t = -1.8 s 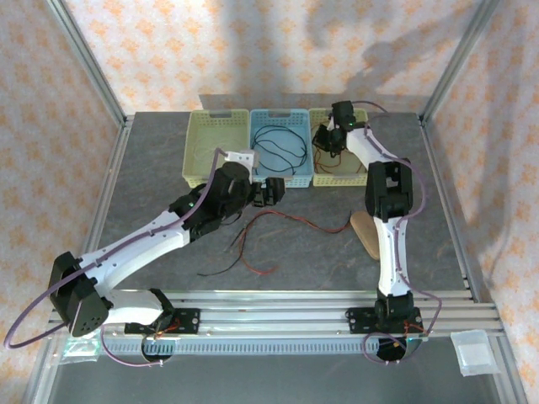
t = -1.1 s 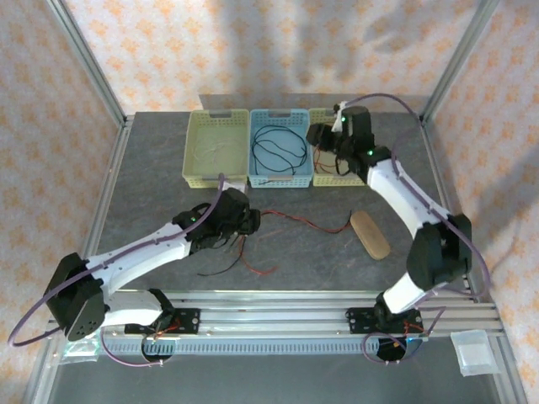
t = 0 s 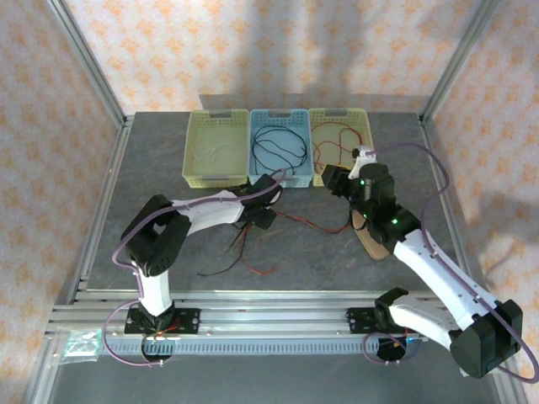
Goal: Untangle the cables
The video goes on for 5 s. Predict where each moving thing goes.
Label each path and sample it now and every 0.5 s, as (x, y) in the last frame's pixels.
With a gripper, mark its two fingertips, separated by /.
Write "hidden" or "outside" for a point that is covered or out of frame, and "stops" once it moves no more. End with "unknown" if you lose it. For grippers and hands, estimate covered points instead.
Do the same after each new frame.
red cable: (280, 231) (280, 231) (280, 231) (282, 232) (288, 226) (293, 218) (294, 212) (295, 208) (295, 208) (294, 204) (293, 198)
black cable: (268, 233) (268, 233) (268, 233) (269, 234) (278, 227) (284, 220) (283, 217) (283, 215) (283, 214) (283, 212) (282, 207)
robot's left gripper: (255, 210)/(267, 218) (256, 211)/(266, 219) (257, 212)/(267, 220) (262, 215)/(265, 217) (267, 216)/(267, 217) (272, 185)/(272, 185) (273, 191)/(273, 191) (276, 191)/(276, 191) (276, 191)/(276, 191) (276, 190)/(276, 190) (267, 188)/(281, 194)
robot's right gripper: (327, 166)/(336, 168) (324, 167)/(333, 168) (324, 163)/(332, 164) (323, 163)/(332, 164) (325, 162)/(334, 163) (325, 167)/(333, 168) (289, 230)/(298, 227) (276, 237)/(282, 232) (270, 232)/(274, 228) (270, 232)/(271, 231) (272, 225)/(272, 225)

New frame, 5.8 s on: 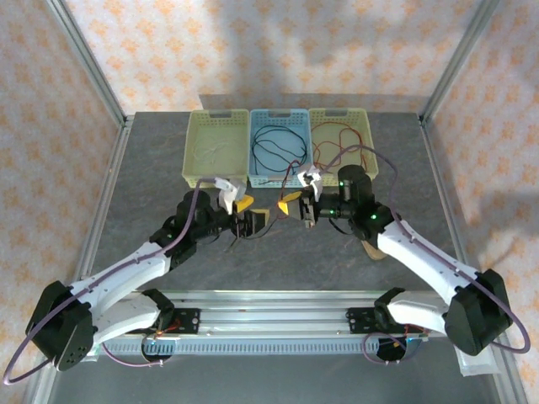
red cable: (291, 187) (289, 185) (288, 185) (285, 183) (280, 179) (253, 141) (226, 121) (196, 121) (172, 127) (156, 135) (152, 135)
black cable: (281, 199) (281, 197) (281, 197) (282, 195) (285, 189) (300, 148) (316, 120) (334, 111) (359, 112) (386, 118) (363, 121)
robot's left gripper: (253, 199)/(268, 212) (261, 211)/(268, 222) (274, 216)/(279, 226) (281, 209)/(281, 210) (267, 193)/(267, 193) (197, 131)/(198, 131) (142, 120)/(142, 120) (92, 126)/(92, 126) (58, 143)/(58, 143) (41, 153)/(41, 153) (44, 148)/(44, 148)
robot's right gripper: (281, 204)/(281, 204) (280, 203)/(280, 203) (279, 202)/(279, 202) (279, 202)/(279, 202) (290, 189)/(290, 189) (331, 143)/(331, 143) (371, 115)/(371, 115) (402, 109)/(402, 109) (432, 110)/(432, 110) (455, 120)/(455, 120) (452, 121)/(452, 121)

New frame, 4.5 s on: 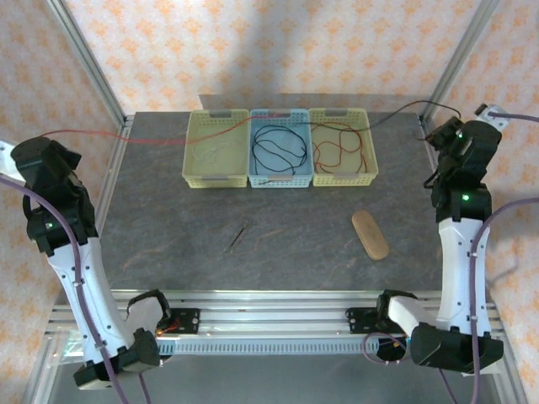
red cable: (156, 135) (152, 135) (149, 136) (149, 138) (154, 138) (151, 138) (150, 136) (149, 134) (155, 137) (168, 138) (184, 137)
black cable: (386, 118) (363, 121) (340, 123) (309, 109) (284, 103) (279, 121) (281, 129) (283, 137) (283, 141) (283, 145) (285, 150)
robot's left gripper: (40, 154)/(40, 154) (44, 147)/(44, 147) (105, 124)/(105, 124) (116, 119)/(116, 119) (116, 117)/(117, 117) (117, 117)/(117, 117) (121, 111)/(121, 110) (121, 110)/(121, 110) (121, 111)/(121, 111) (125, 112)/(125, 112) (155, 108)/(155, 108)
robot's right gripper: (456, 121)/(456, 121) (452, 120)/(452, 120) (391, 89)/(391, 89) (339, 83)/(339, 83) (324, 78)/(324, 78) (299, 110)/(299, 110) (296, 143)/(296, 143) (312, 137)/(312, 137) (312, 124)/(312, 124) (290, 144)/(295, 143) (287, 114)/(313, 112)

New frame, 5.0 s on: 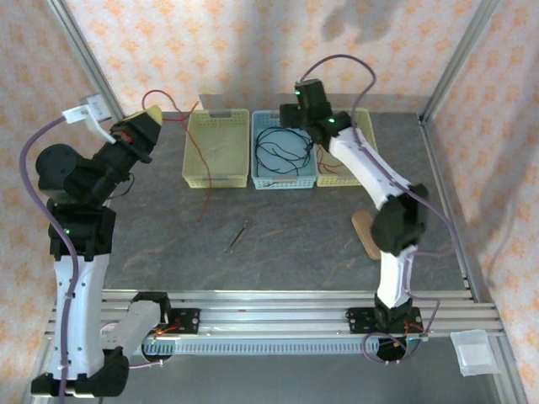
red cable: (184, 137) (232, 103) (229, 99) (228, 101) (232, 110) (280, 105) (329, 113) (339, 130) (338, 138) (339, 143) (340, 147)
robot's left gripper: (156, 108)/(156, 108) (206, 77)/(206, 77) (205, 64)/(205, 64) (201, 64)/(202, 64) (199, 67)/(199, 67) (187, 110)/(211, 107) (184, 129)/(216, 124) (183, 134)/(216, 128) (182, 134)/(215, 128) (180, 137)/(213, 131) (168, 149)/(202, 141)
robot's right gripper: (287, 113)/(314, 111) (284, 138)/(300, 125) (254, 137)/(264, 120) (227, 121)/(230, 115) (231, 118)/(231, 118) (303, 94)/(304, 94) (357, 97)/(357, 97) (360, 115)/(360, 115) (351, 137)/(351, 137) (347, 139)/(357, 140) (350, 121)/(372, 123)

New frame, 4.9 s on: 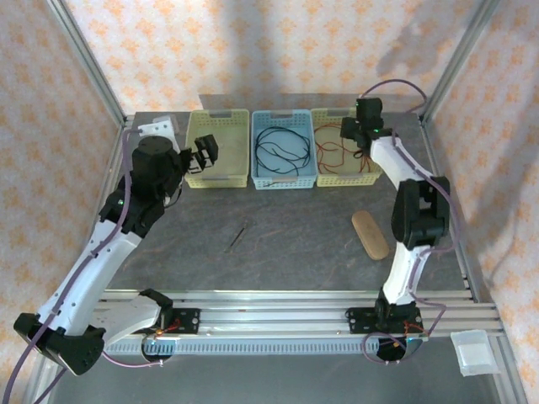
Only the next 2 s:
robot's left gripper: (174, 145)/(207, 137) (141, 186)/(173, 173) (131, 206)/(163, 193) (138, 204)/(169, 194) (143, 202)/(172, 193)
robot's right gripper: (349, 126)/(370, 128) (361, 142)/(391, 149) (386, 185)/(414, 199) (378, 188)/(406, 199) (372, 186)/(399, 195)

